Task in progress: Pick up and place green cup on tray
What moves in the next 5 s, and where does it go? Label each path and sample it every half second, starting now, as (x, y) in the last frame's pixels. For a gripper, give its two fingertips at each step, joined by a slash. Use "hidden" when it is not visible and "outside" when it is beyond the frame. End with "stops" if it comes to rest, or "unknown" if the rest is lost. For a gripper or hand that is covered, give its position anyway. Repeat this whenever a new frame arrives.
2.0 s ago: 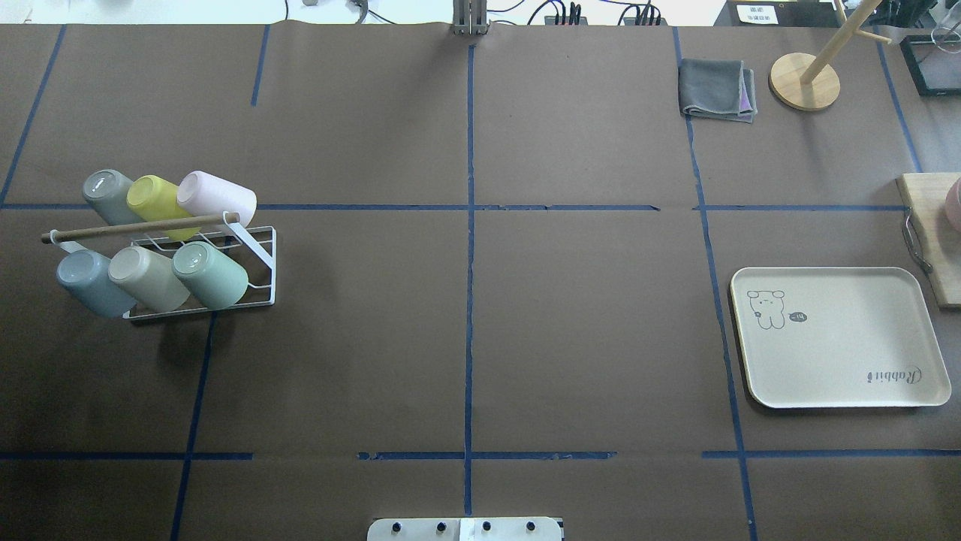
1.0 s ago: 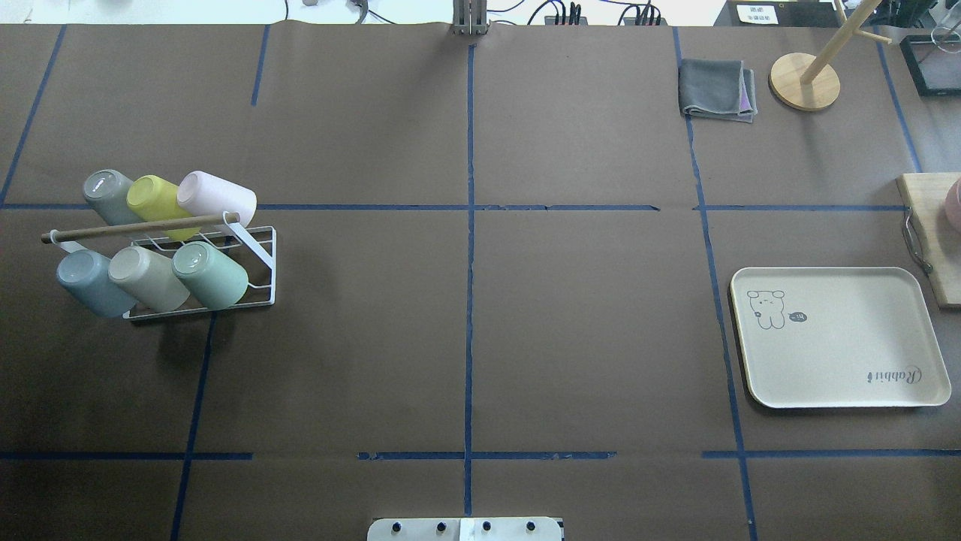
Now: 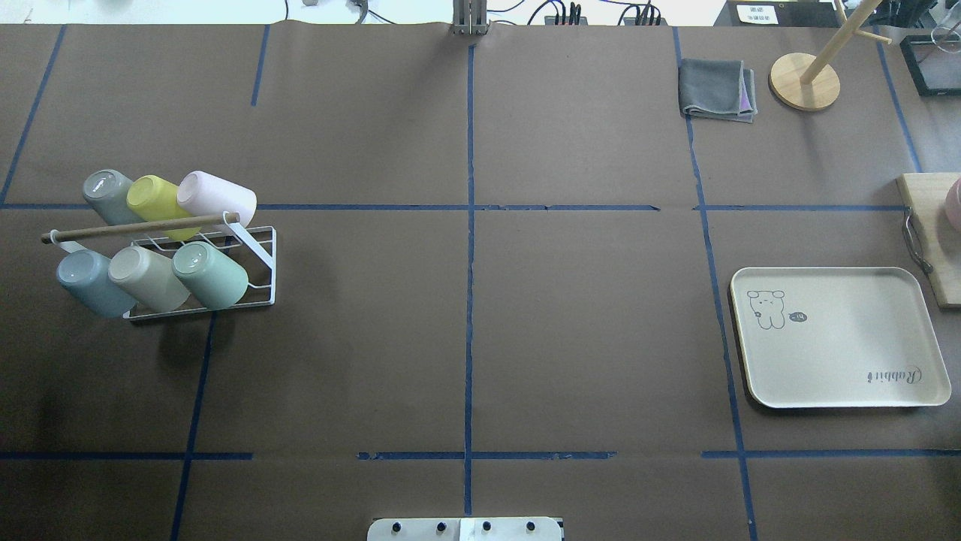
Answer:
cream rabbit tray: (839, 337) (839, 337) (839, 337) (839, 337) (839, 337) (839, 337) (834, 335) (824, 332) (815, 329) (756, 308) (648, 270)
robot's right gripper: outside outside (941, 331)/outside (932, 332)/outside (920, 327)/outside (917, 334)/(959, 338) (920, 338)/(957, 341) (928, 341)/(945, 342) (922, 337)/(926, 338) (873, 313)/(875, 313) (755, 275)/(758, 275)

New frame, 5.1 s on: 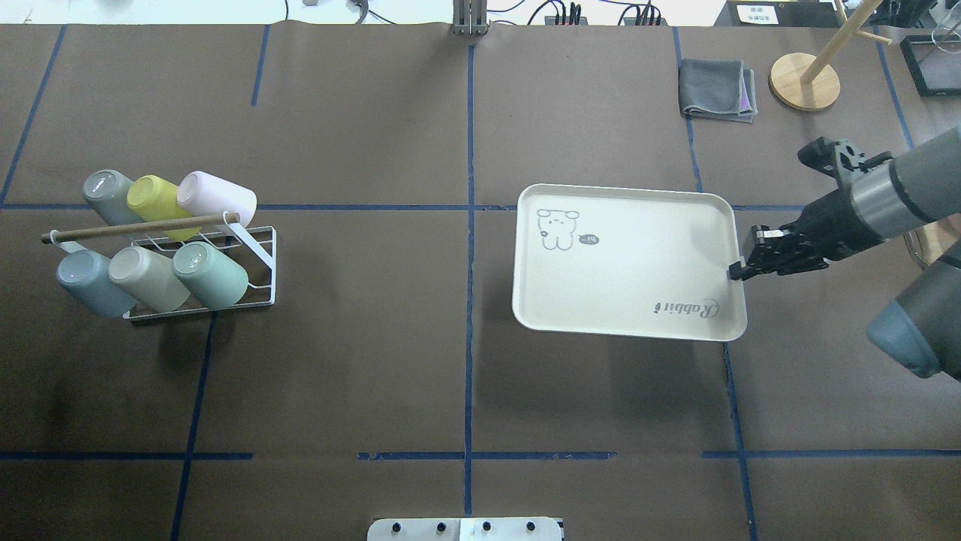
cream rabbit tray: (628, 263) (511, 296) (477, 315) (475, 324) stops
robot's left gripper: outside outside outside outside outside outside outside (67, 105)/(105, 166) (167, 158)/(186, 233) (221, 186)/(201, 257) (231, 214)/(187, 268)
robot's right gripper: (727, 275)/(729, 276) (605, 309)/(608, 310) (574, 329)/(577, 329) (574, 330)/(577, 331) (575, 329)/(580, 329) (572, 304)/(609, 309) (615, 272)/(665, 283) (657, 252)/(706, 266) (711, 234)/(760, 248) (744, 235)/(794, 248) (767, 232)/(818, 247)

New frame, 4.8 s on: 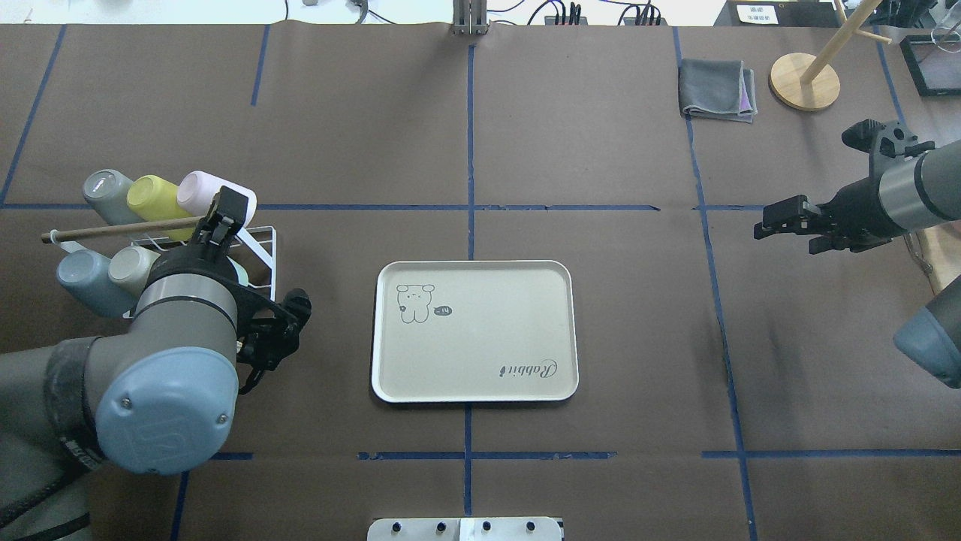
green cup: (210, 275) (210, 275) (210, 275) (210, 275) (210, 275) (210, 275) (209, 274) (209, 273) (209, 272) (206, 264) (199, 248)
robot's left gripper: (224, 203)/(187, 263) (242, 229)/(192, 274) (248, 257)/(191, 293) (247, 266)/(189, 300) (237, 259)/(181, 294) (230, 251)/(176, 287) (230, 252)/(176, 288) (227, 252)/(179, 284) (224, 253)/(184, 279) (227, 243)/(190, 269) (222, 227)/(185, 255)
robot's right gripper: (758, 233)/(808, 246) (782, 235)/(834, 250) stops

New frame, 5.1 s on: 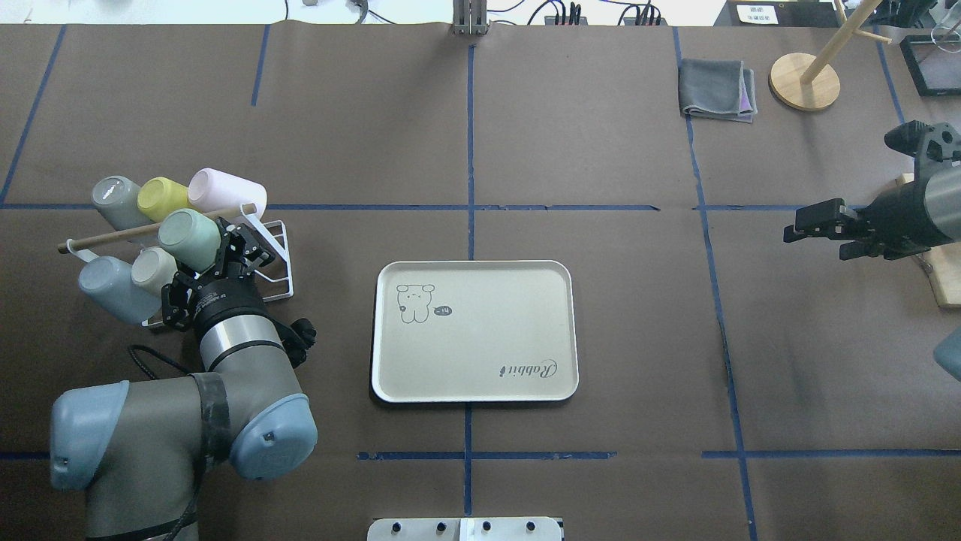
green cup: (198, 245) (205, 235) (262, 238) (336, 249) (388, 259) (440, 268) (458, 275) (470, 287) (484, 295) stops
robot's left gripper: (221, 224)/(184, 253) (220, 206)/(187, 241) (266, 213)/(263, 257) (348, 223)/(372, 263) (394, 234)/(429, 264) (437, 252)/(472, 276) (446, 263)/(481, 285) (457, 276)/(491, 299) (472, 282)/(504, 305) stops
robot's right gripper: (787, 236)/(839, 252) (786, 235)/(838, 251) (786, 236)/(838, 251) (787, 236)/(839, 252) (801, 228)/(852, 245) (851, 213)/(904, 229) (860, 212)/(914, 227) stops

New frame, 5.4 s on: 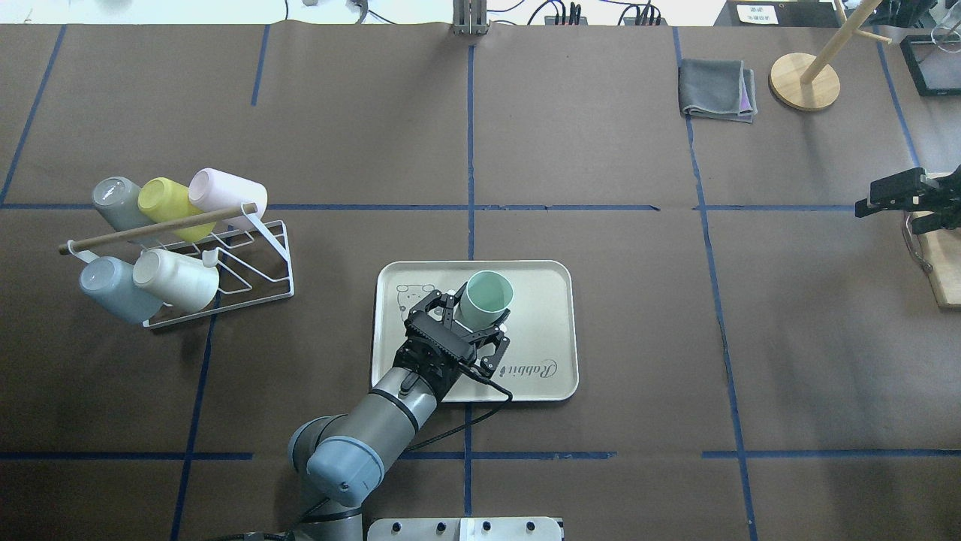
robot's left gripper: (470, 288)/(504, 312) (465, 288)/(502, 314) (462, 287)/(503, 316) (465, 277)/(514, 312) (478, 239)/(536, 283) (425, 147)/(492, 186) (341, 100)/(407, 129) (223, 77)/(289, 101) (52, 117)/(117, 128) outside outside
robot's right gripper: (859, 211)/(913, 226) (859, 211)/(912, 226) (859, 211)/(912, 227) (858, 211)/(912, 226) (863, 211)/(917, 226) (908, 202)/outside (946, 199)/outside (952, 200)/outside outside outside outside

